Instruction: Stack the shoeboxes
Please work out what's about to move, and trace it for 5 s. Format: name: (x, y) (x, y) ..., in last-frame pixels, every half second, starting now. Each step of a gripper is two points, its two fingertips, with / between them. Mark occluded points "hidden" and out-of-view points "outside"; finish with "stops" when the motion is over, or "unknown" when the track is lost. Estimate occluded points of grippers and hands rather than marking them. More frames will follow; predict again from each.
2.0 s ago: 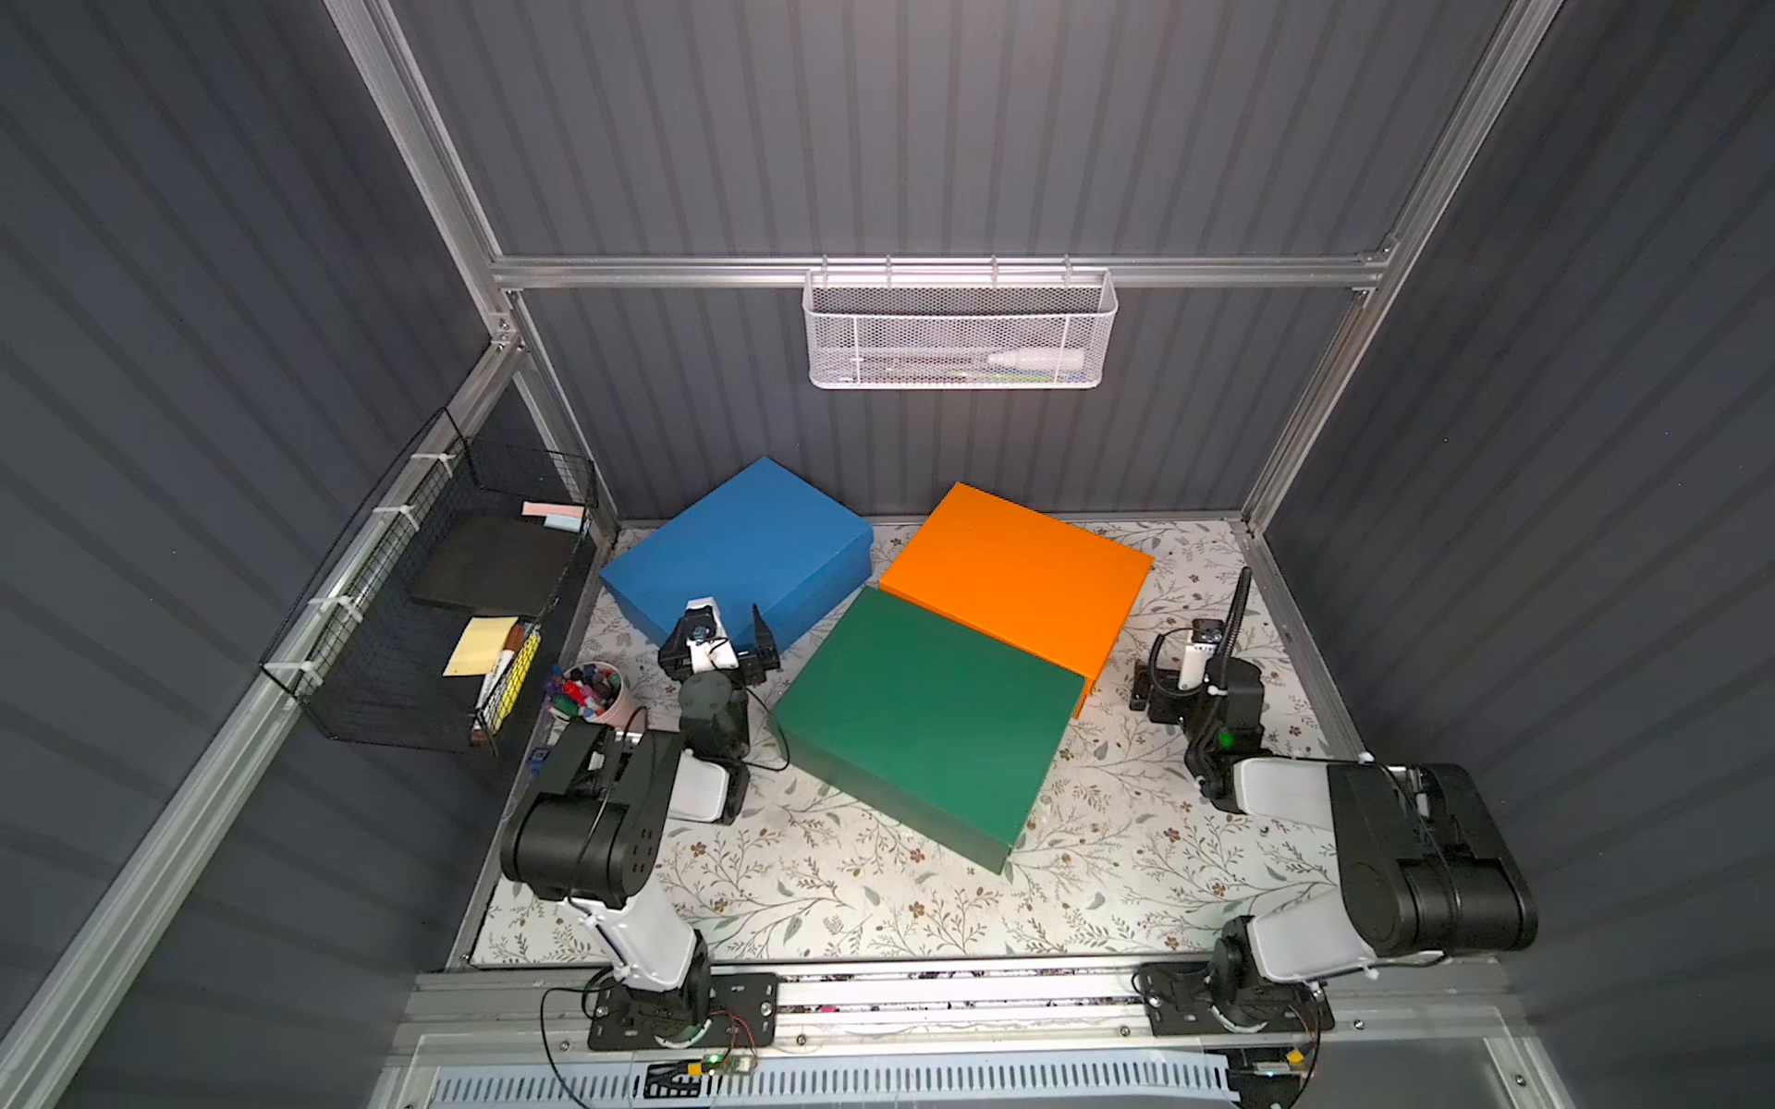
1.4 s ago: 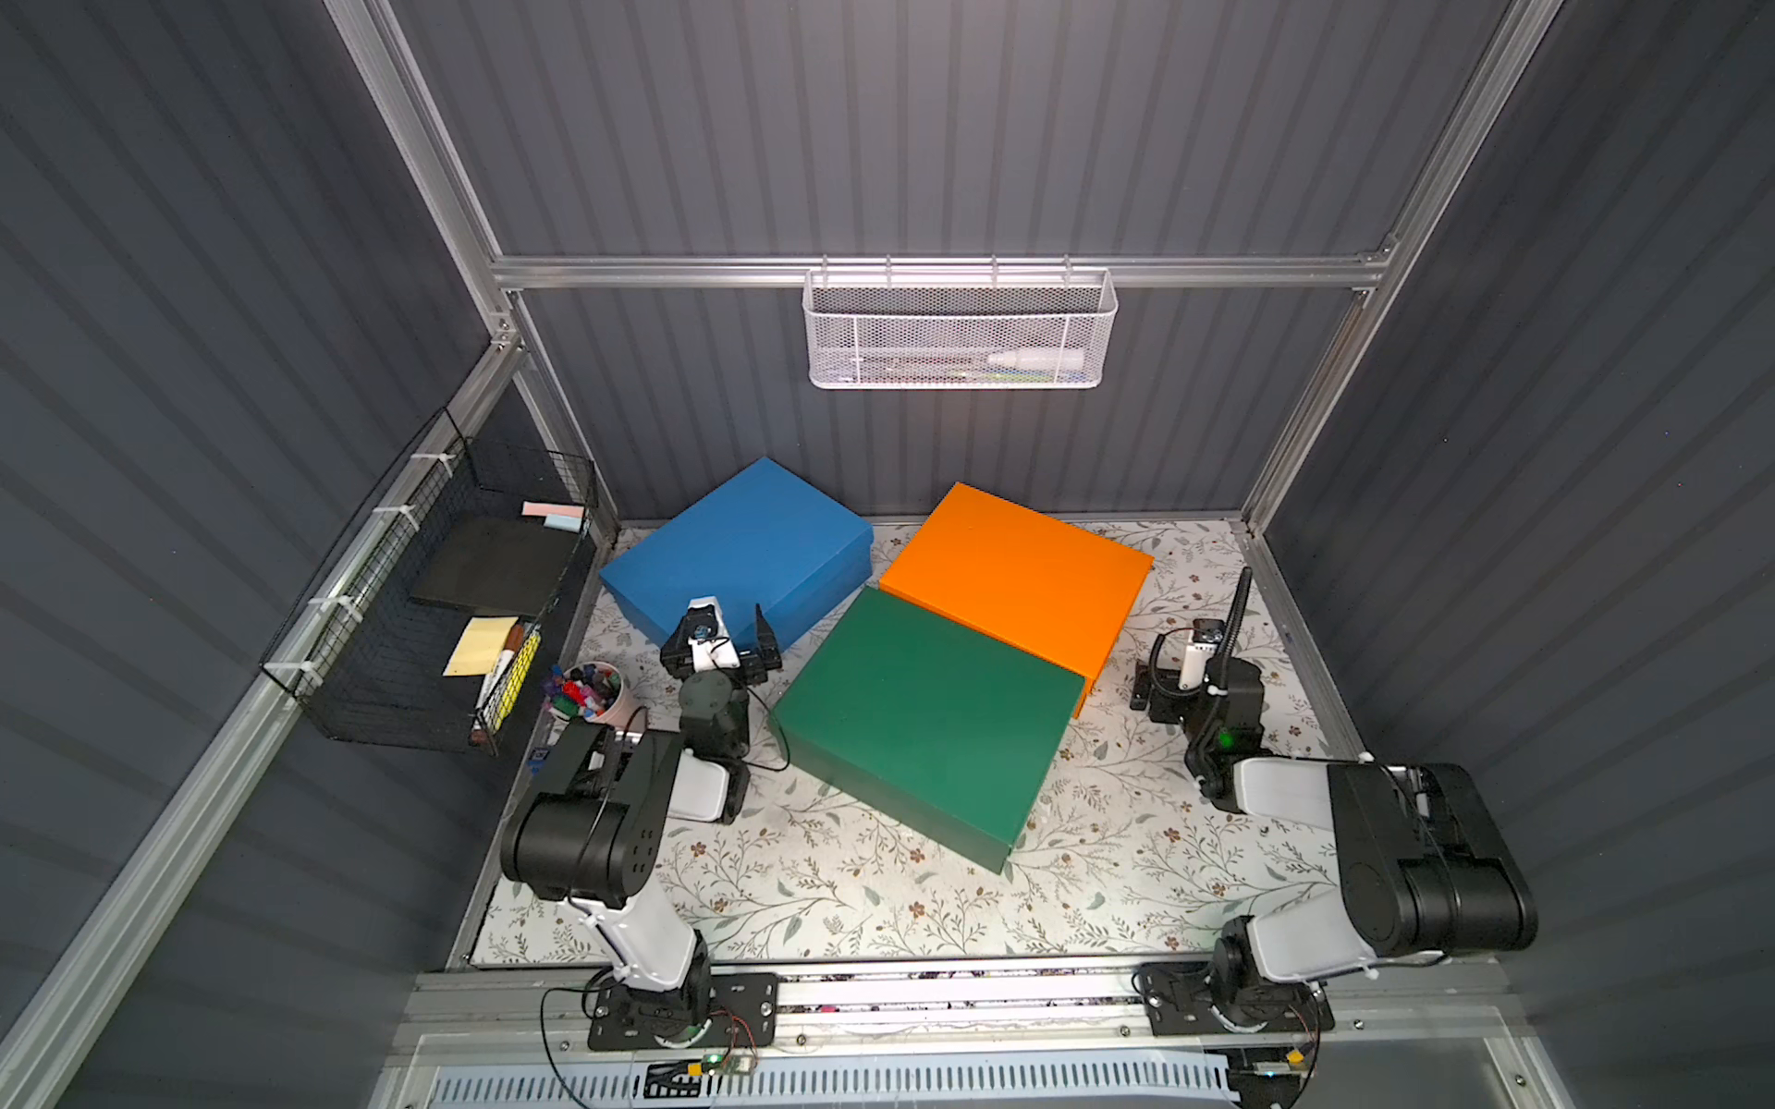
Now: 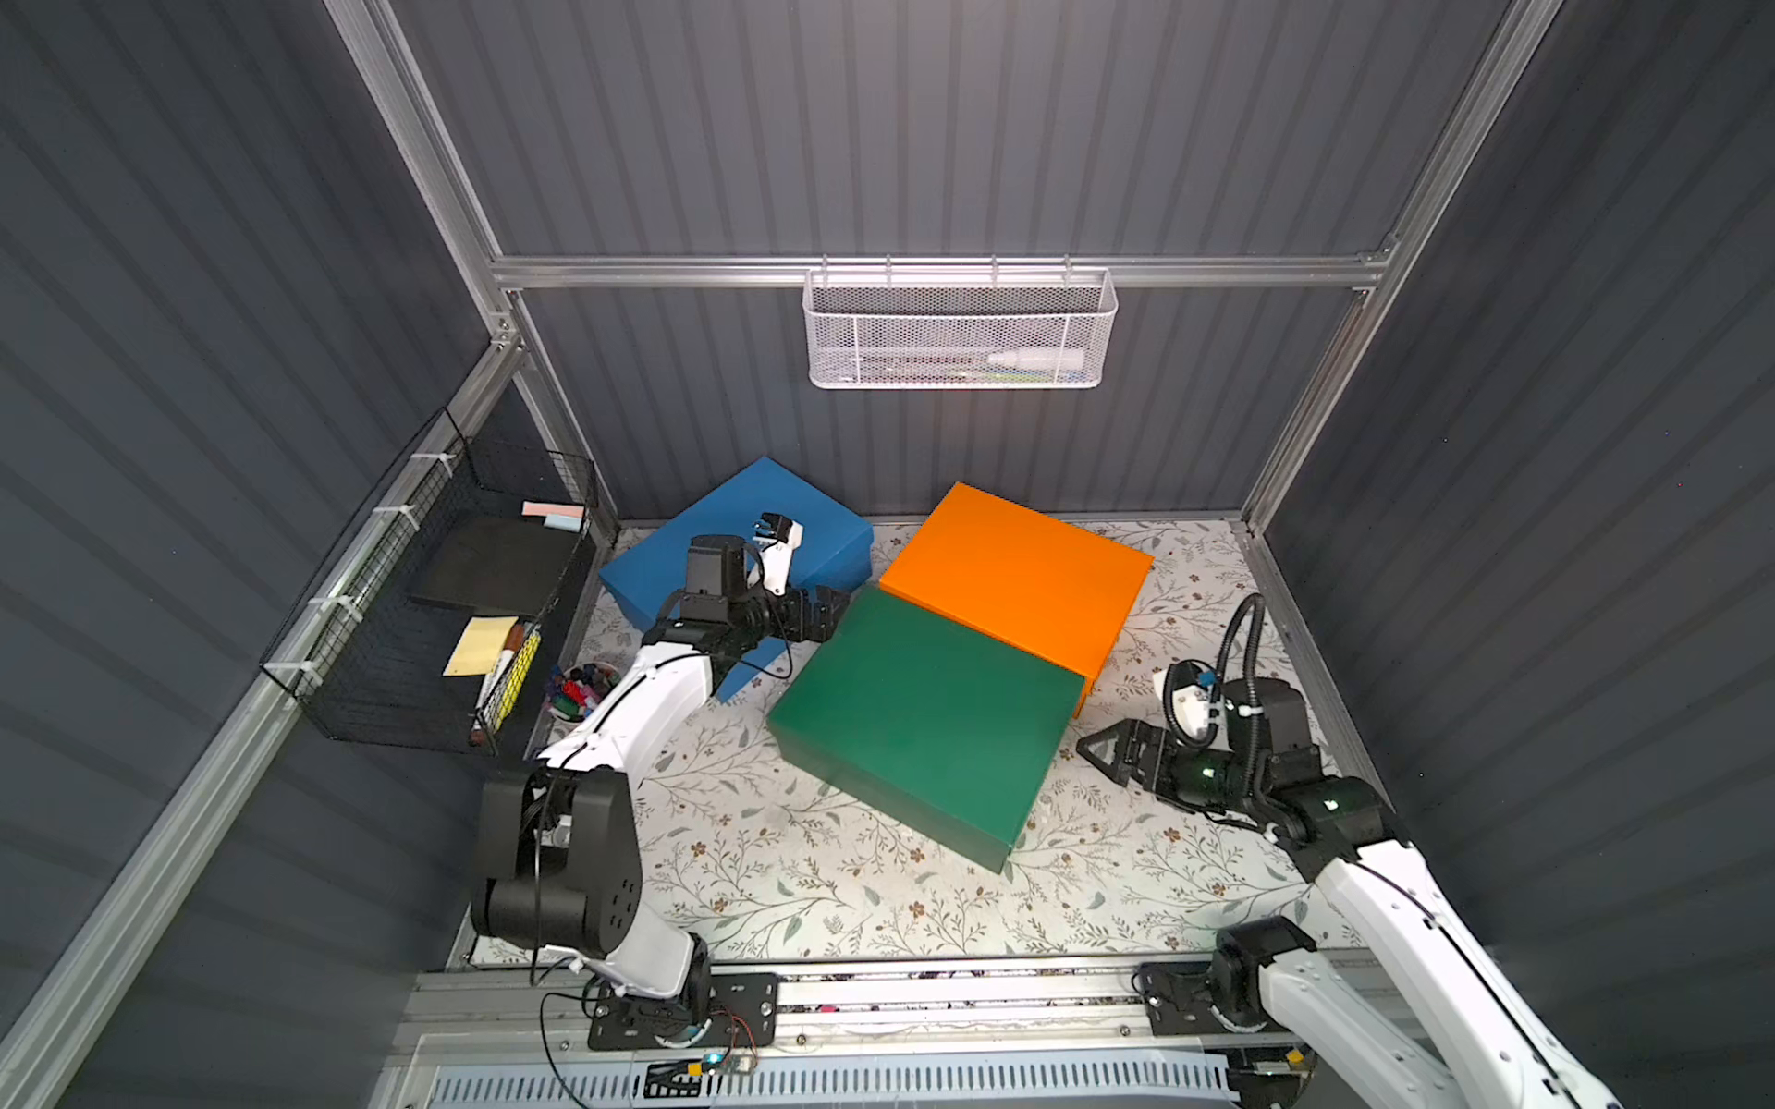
green shoebox: (929, 724) (929, 724) (943, 737) (955, 750) (965, 760) (966, 757) (973, 729) (1001, 646) (1015, 600) (1026, 561) (1024, 551)
robot's left gripper: (791, 588)/(847, 599) (805, 625)/(857, 629) (839, 670)/(891, 673) (847, 696)/(899, 698) (852, 714)/(902, 710) (859, 719)/(905, 712) (868, 673)/(912, 670) (891, 573)/(936, 573) (924, 510)/(965, 504) (924, 506)/(964, 493) (917, 497)/(953, 485)
robot's right gripper: (1082, 744)/(1124, 763) (1049, 746)/(1091, 763) (1040, 727)/(1081, 744) (1067, 731)/(1119, 749) (1067, 763)/(1116, 784) (1050, 759)/(1093, 783) (1063, 759)/(1100, 787) (1091, 681)/(1128, 712) (1110, 580)/(1140, 627) (1120, 533)/(1145, 585) (1120, 520)/(1143, 572)

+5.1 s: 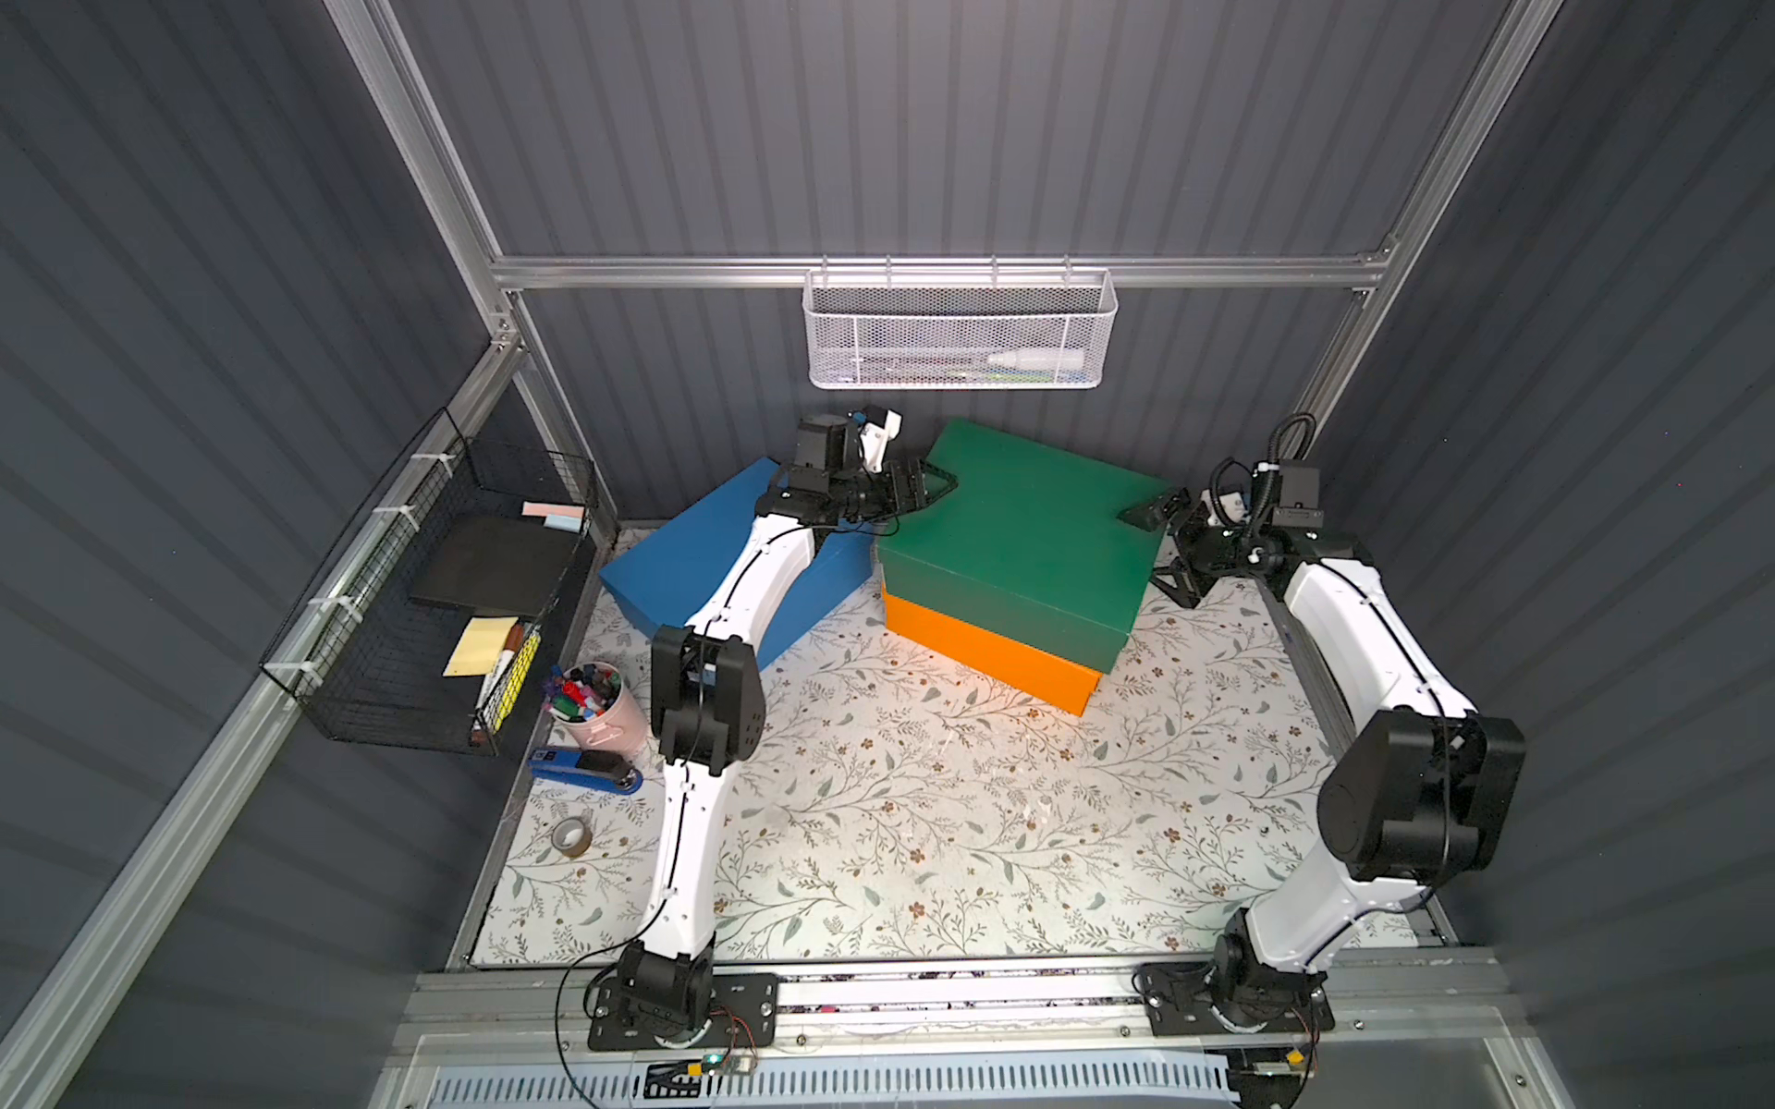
green shoebox: (1023, 549) (1023, 549) (1023, 549) (1023, 549) (1023, 549) (1025, 549) (1029, 549) (1032, 549) (1080, 556) stops
orange shoebox: (1012, 596) (1012, 596) (1012, 596) (1012, 596) (1012, 596) (1014, 596) (1017, 596) (1021, 596) (1067, 603) stops
robot's left gripper: (918, 493)/(952, 482) (920, 481)/(956, 470) (900, 459)/(940, 452) (863, 475)/(901, 466) (859, 515)/(872, 507) (857, 531)/(864, 526) (872, 561)/(877, 557) (886, 586)/(889, 584) (924, 617)/(937, 611) (907, 577)/(933, 565) (912, 606)/(938, 592)
robot's right gripper: (1121, 517)/(1143, 569) (1124, 511)/(1144, 565) (1128, 520)/(1151, 574) (1183, 497)/(1209, 548) (1197, 570)/(1213, 609) (1176, 604)/(1185, 630) (1163, 618)/(1170, 638) (1155, 628)/(1161, 644) (1196, 617)/(1204, 638) (1190, 611)/(1198, 634) (1177, 600)/(1186, 623)

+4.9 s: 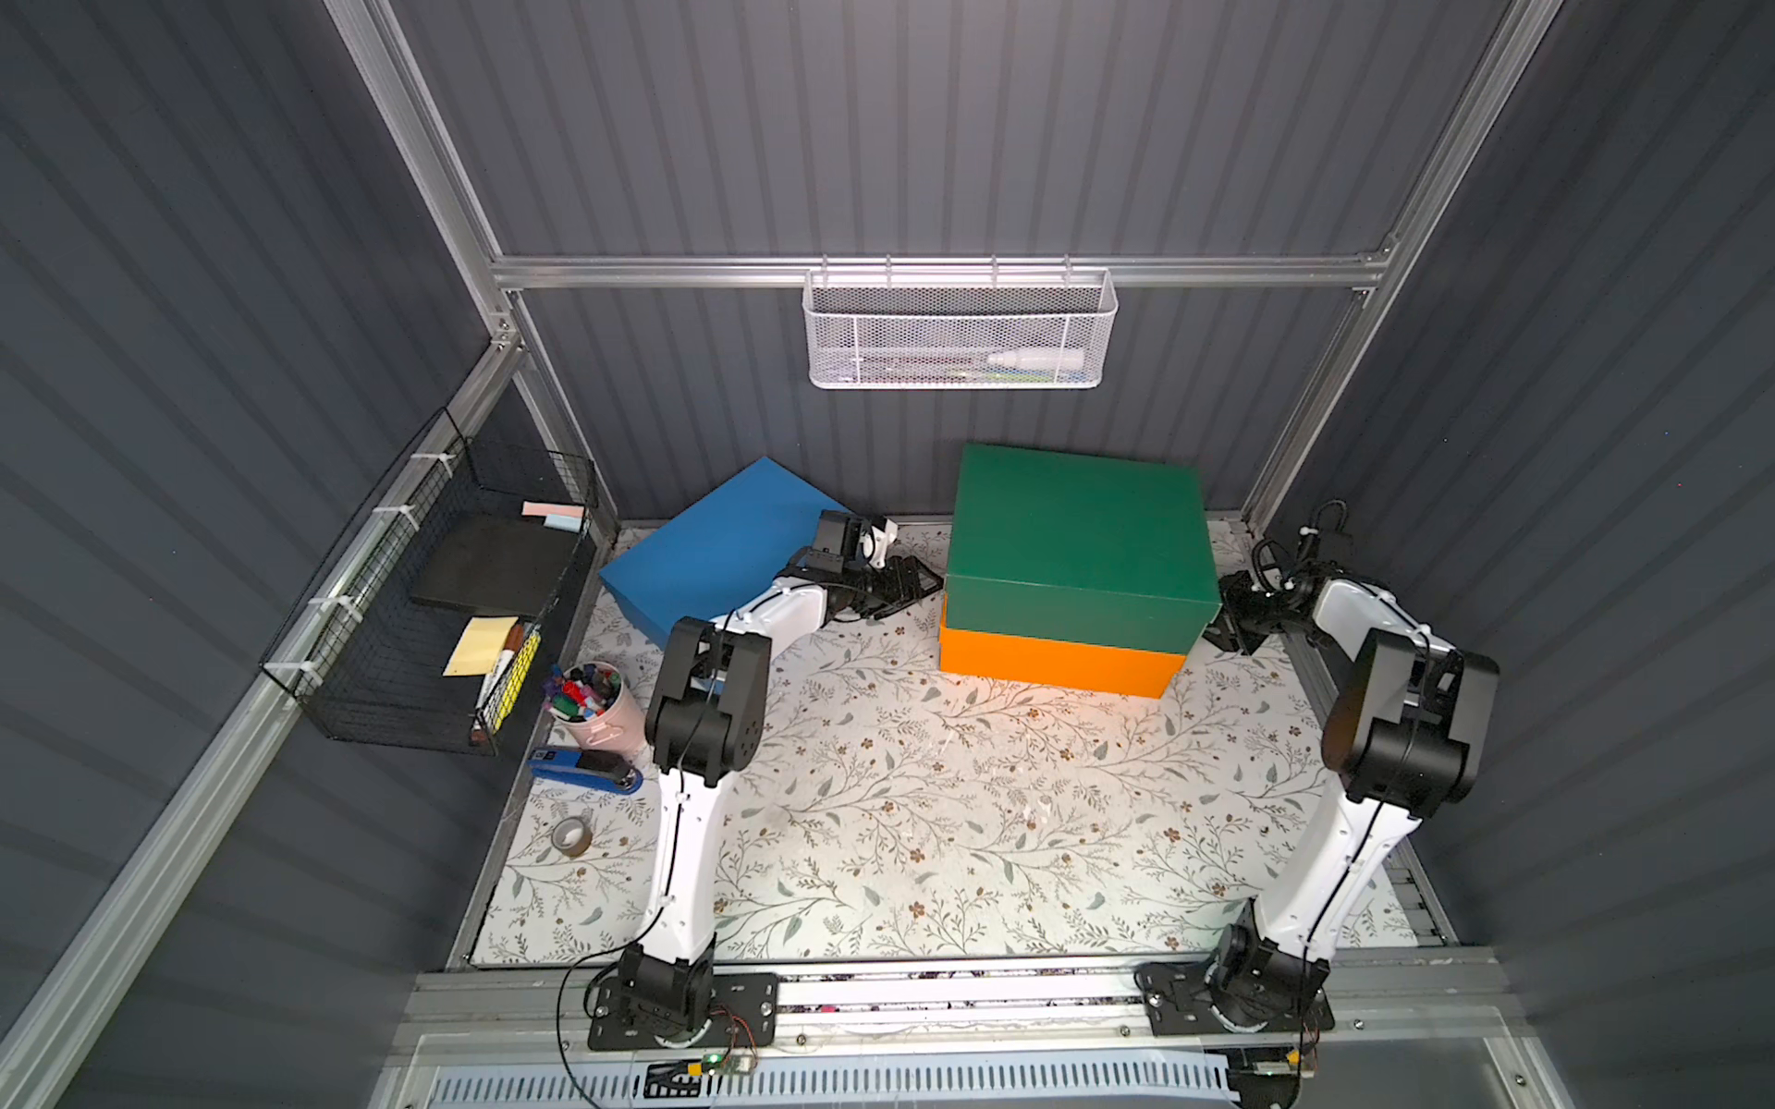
green shoebox: (1082, 552) (1098, 568) (1126, 585) stops
orange shoebox: (1068, 599) (1084, 613) (1109, 627) stops
robot's left gripper: (913, 596)/(939, 583) (928, 632)/(954, 618) (950, 649)/(979, 636) (942, 631)/(981, 620) (902, 563)/(954, 556) (790, 537)/(850, 521) (734, 607)/(793, 575) (703, 633)/(760, 592) (703, 614)/(760, 578) (705, 559)/(763, 534) (705, 506)/(764, 491)
robot's right gripper: (1177, 600)/(1187, 623) (1191, 607)/(1202, 629) (1220, 612)/(1234, 639) (1270, 601)/(1294, 642) (1331, 584)/(1374, 630) (1189, 553)/(1252, 572) (901, 540)/(955, 531) (832, 567)/(885, 551) (813, 557)/(865, 540) (821, 539)/(876, 521) (842, 559)/(896, 538)

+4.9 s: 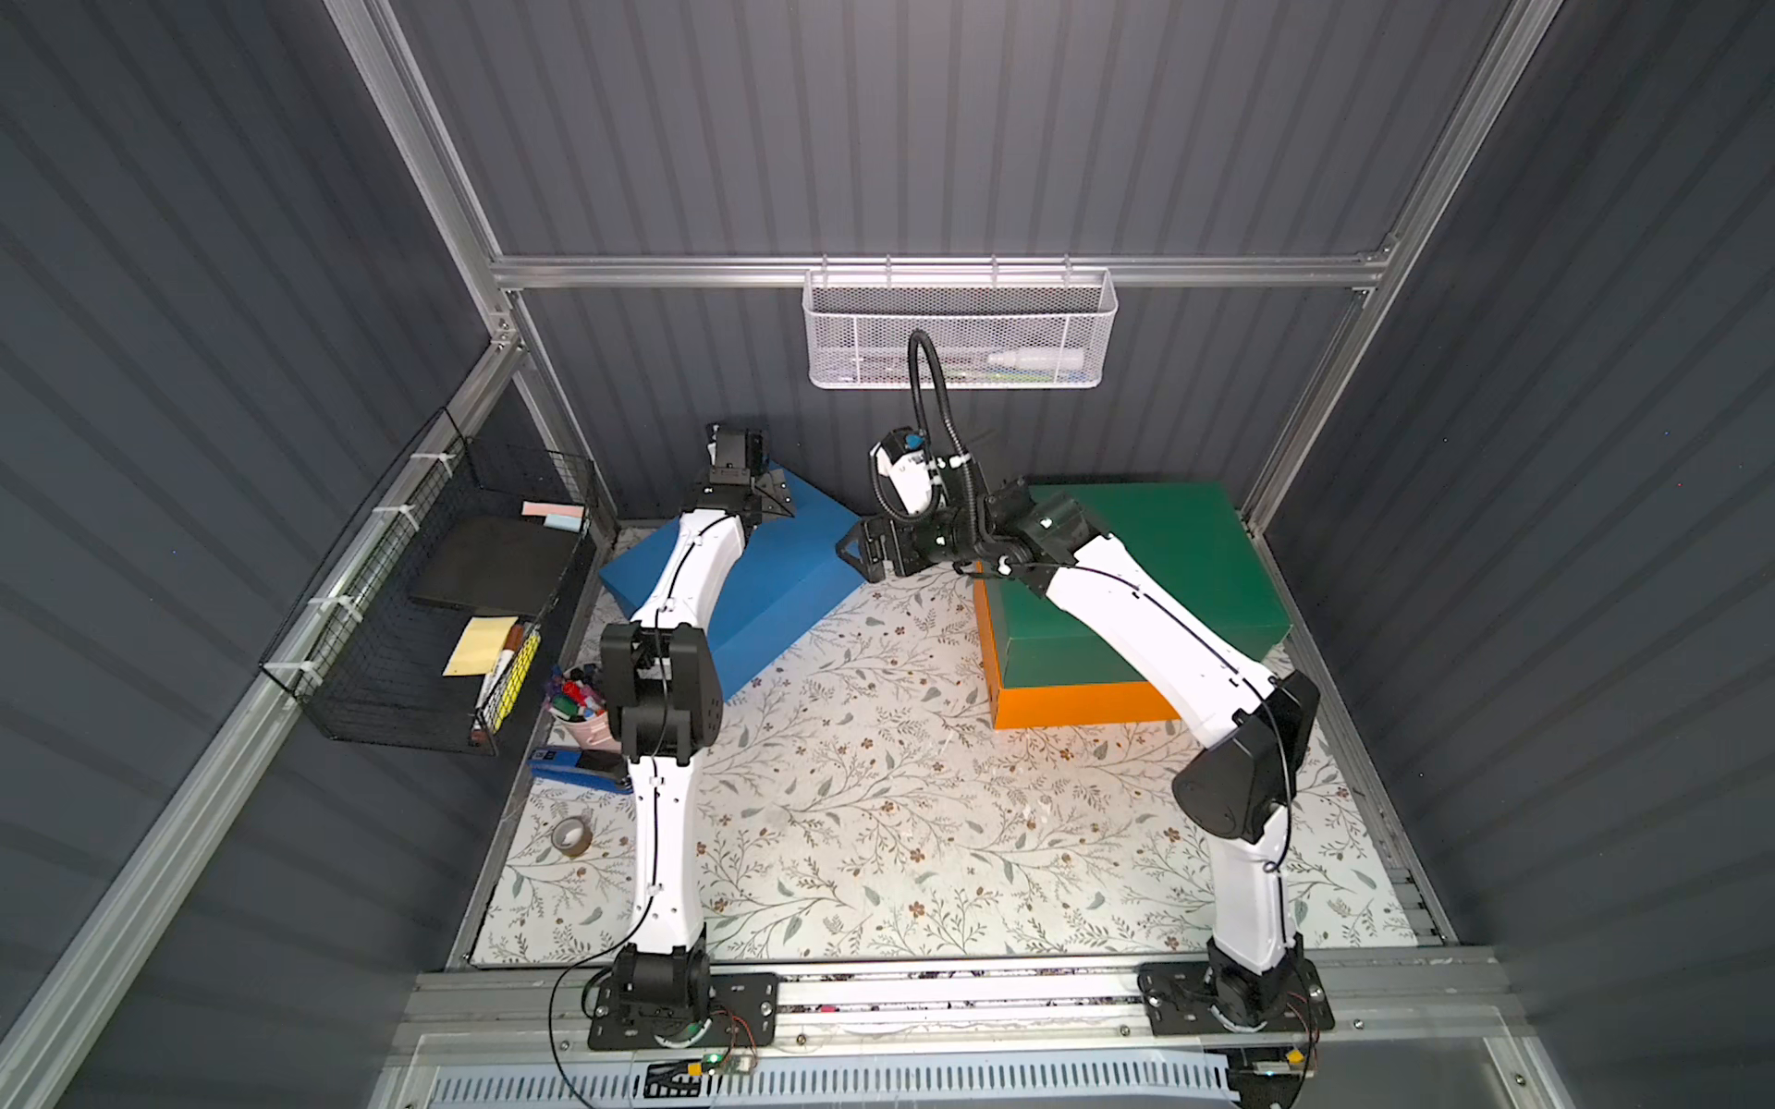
blue shoebox: (741, 571) (762, 586) (807, 619) (803, 638) (802, 640) stops
robot's left gripper: (705, 509)/(764, 493) (721, 527)/(778, 515) (771, 564)/(830, 558) (763, 586)/(824, 572) (709, 564)/(771, 546) (707, 593)/(767, 575) (708, 629)/(767, 607) (702, 665)/(758, 635) (695, 658)/(747, 627) (720, 655)/(766, 627) (718, 645)/(763, 617)
robot's right gripper: (839, 548)/(893, 527) (843, 575)/(895, 554) (842, 580)/(895, 559) (849, 588)/(907, 571) (864, 673)/(929, 667) (838, 679)/(902, 683) (845, 677)/(906, 688) (835, 675)/(893, 689) (836, 665)/(892, 680) (828, 662)/(882, 681) (827, 648)/(877, 674)

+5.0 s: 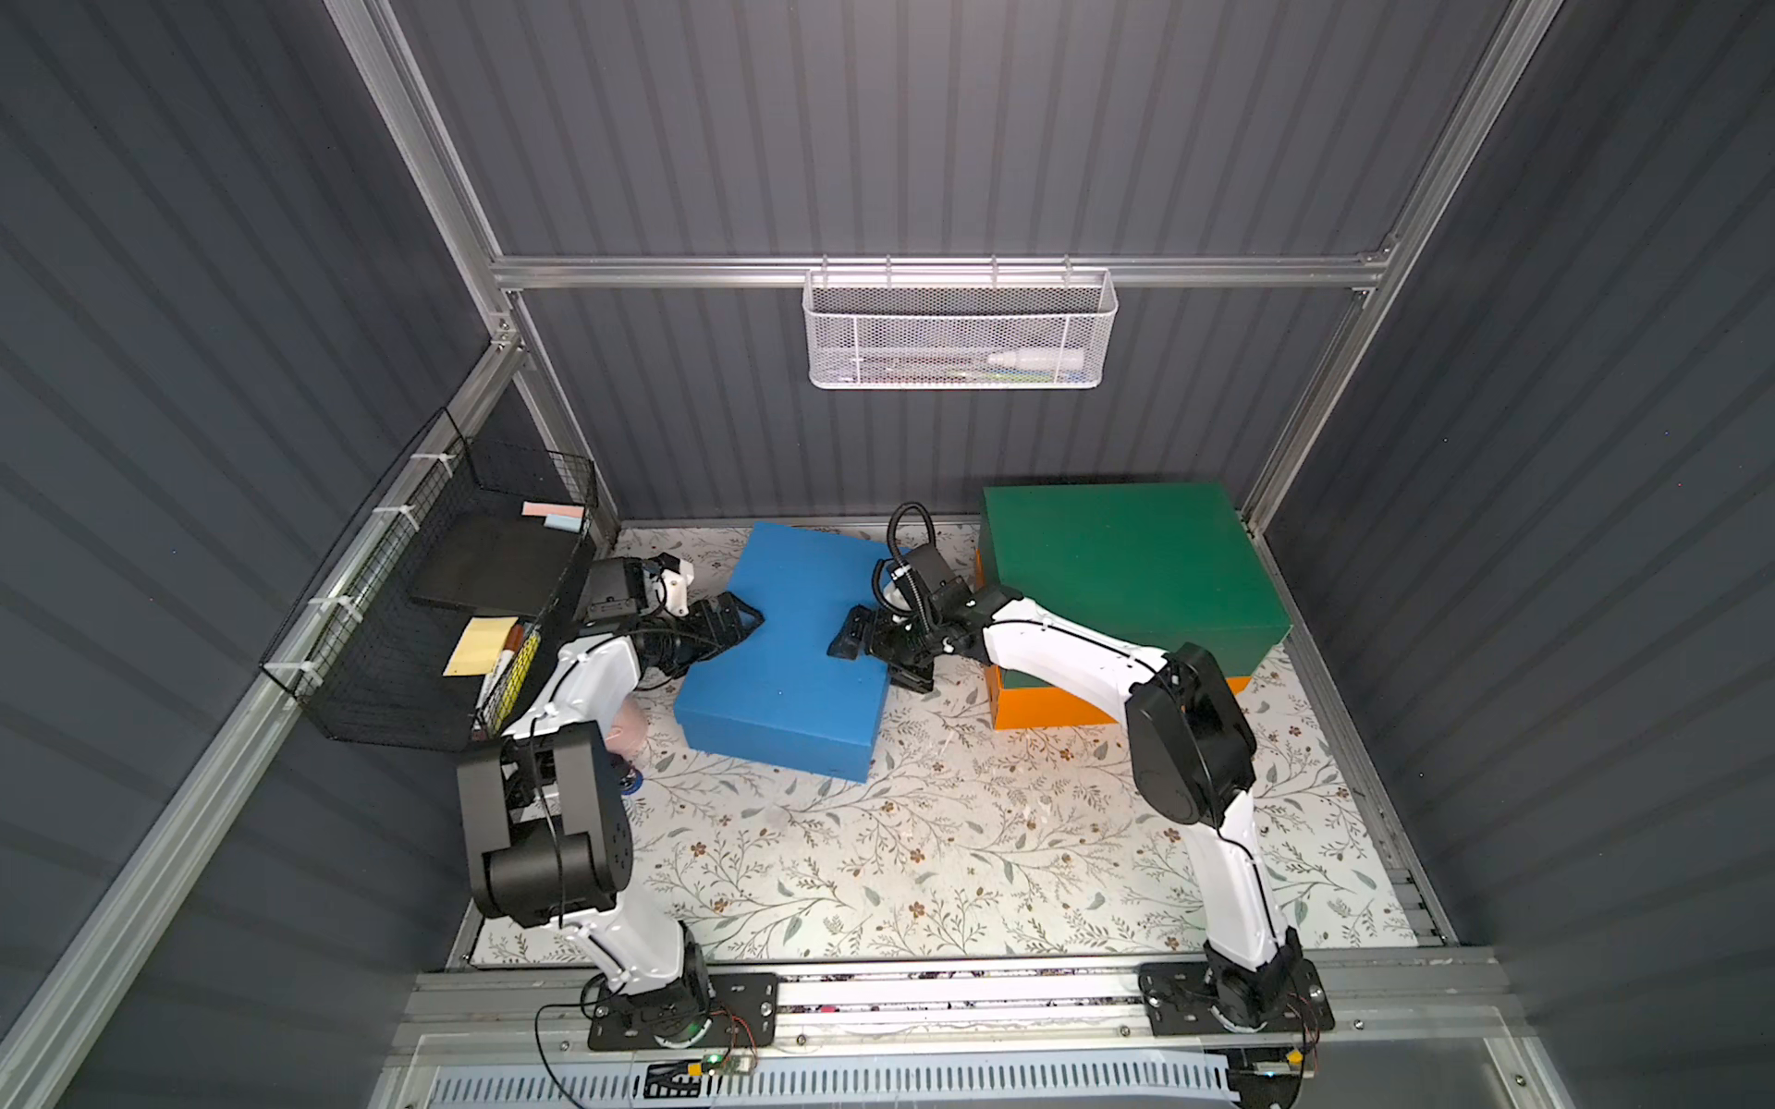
blue shoebox: (793, 649) (788, 627) (790, 599) (813, 557) (864, 513) (959, 552) (1026, 558) (1071, 551) (1084, 552) stops
robot's left gripper: (718, 645)/(763, 617) (713, 621)/(760, 596) (706, 593)/(755, 569) (717, 552)/(768, 533) (765, 489)/(816, 481) (873, 463)/(921, 459) (927, 461)/(972, 457) (976, 449)/(1020, 448) (994, 428)/(1039, 426) (906, 401)/(972, 398) (836, 522)/(904, 520)
robot's right gripper: (827, 648)/(877, 674) (826, 617)/(877, 644) (823, 605)/(879, 629) (833, 591)/(895, 612) (871, 584)/(938, 607) (950, 595)/(1014, 625) (984, 605)/(1049, 634) (1031, 587)/(1091, 622) (1056, 589)/(1111, 629) (1077, 588)/(1129, 632) (1110, 605)/(1166, 649)

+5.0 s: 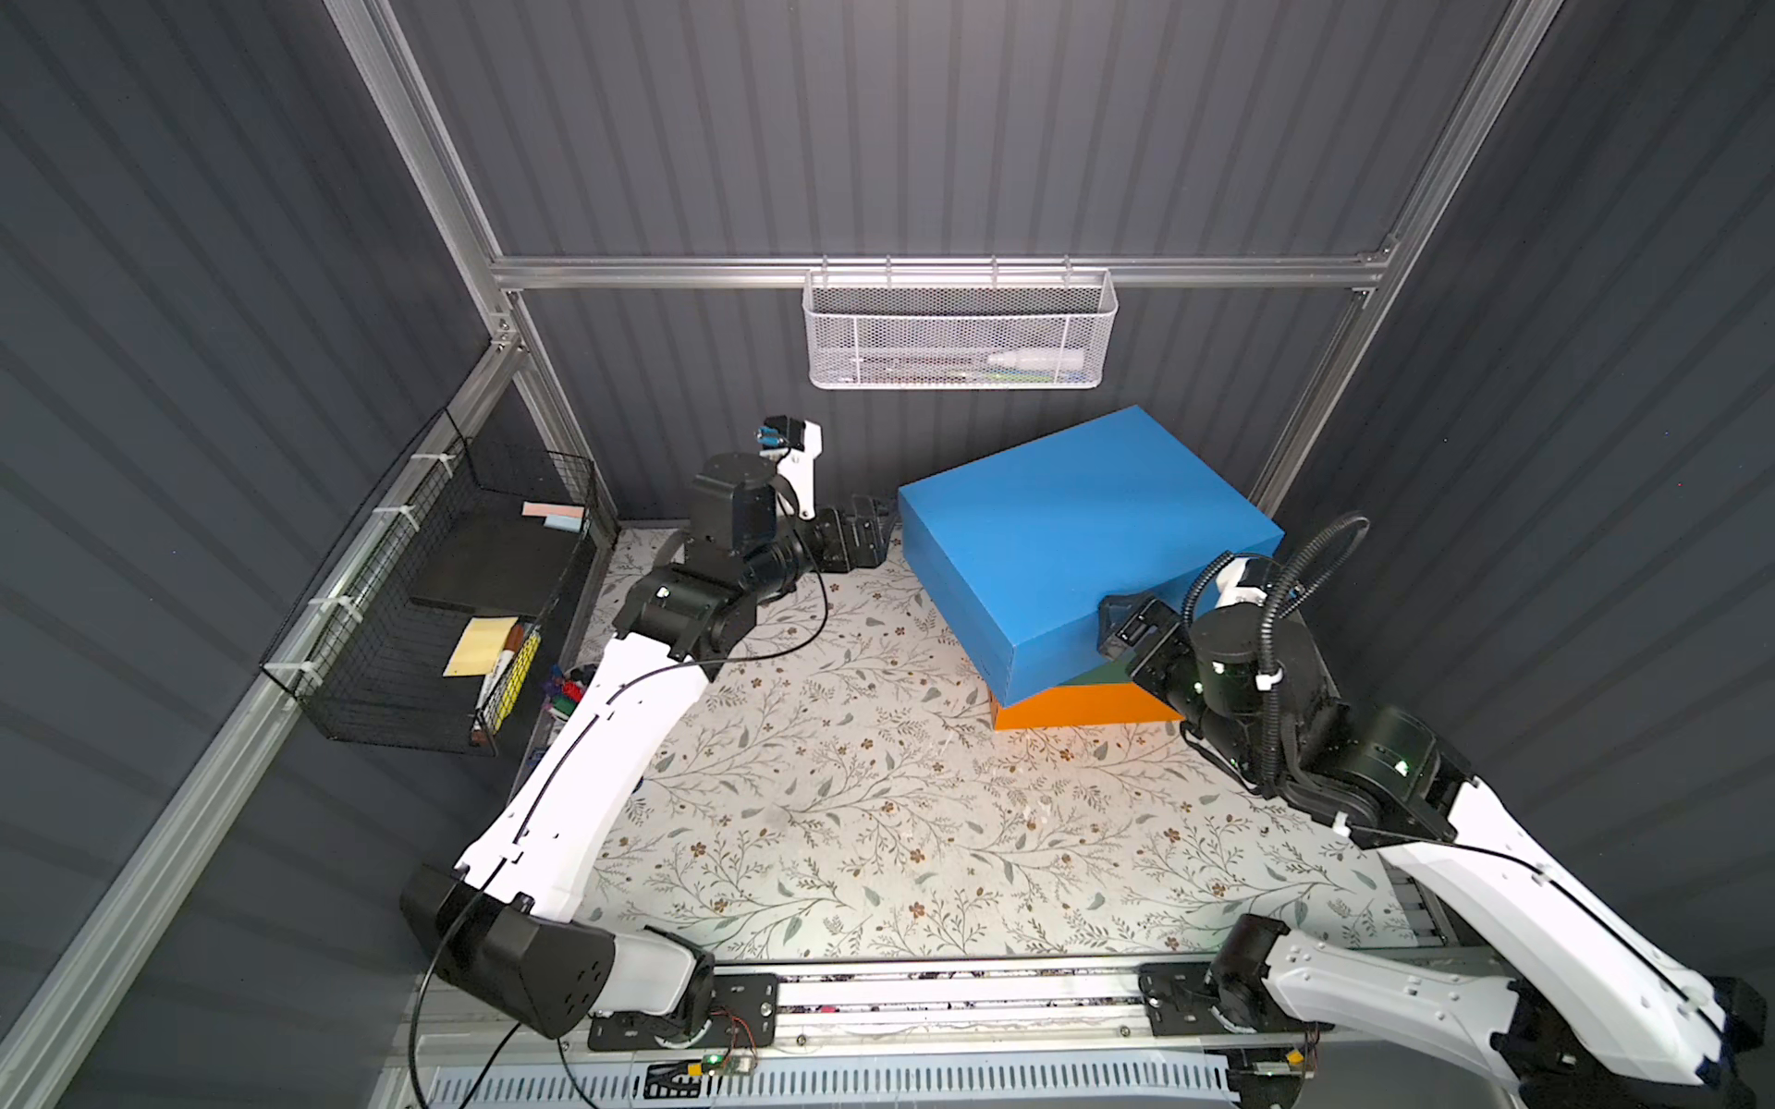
blue shoebox: (1084, 552) (1093, 549) (1126, 535) (1138, 525) (1142, 519) stops
robot's left gripper: (833, 511)/(902, 510) (881, 557)/(941, 556) (910, 536)/(968, 534) (927, 501)/(983, 499) (927, 501)/(983, 499) (928, 481)/(986, 478) (928, 480)/(986, 477) (924, 478)/(981, 474) (933, 483)/(987, 480) (947, 486)/(999, 483) (957, 525)/(1011, 523)
robot's right gripper: (1109, 604)/(1164, 648) (1157, 606)/(1229, 643) (1262, 607)/(1350, 650) (1276, 513)/(1338, 563) (1295, 483)/(1333, 529) (1298, 496)/(1342, 540) (1345, 509)/(1399, 559) (1359, 498)/(1395, 550) (1280, 493)/(1307, 528) (1272, 516)/(1302, 547) (1273, 525)/(1306, 557)

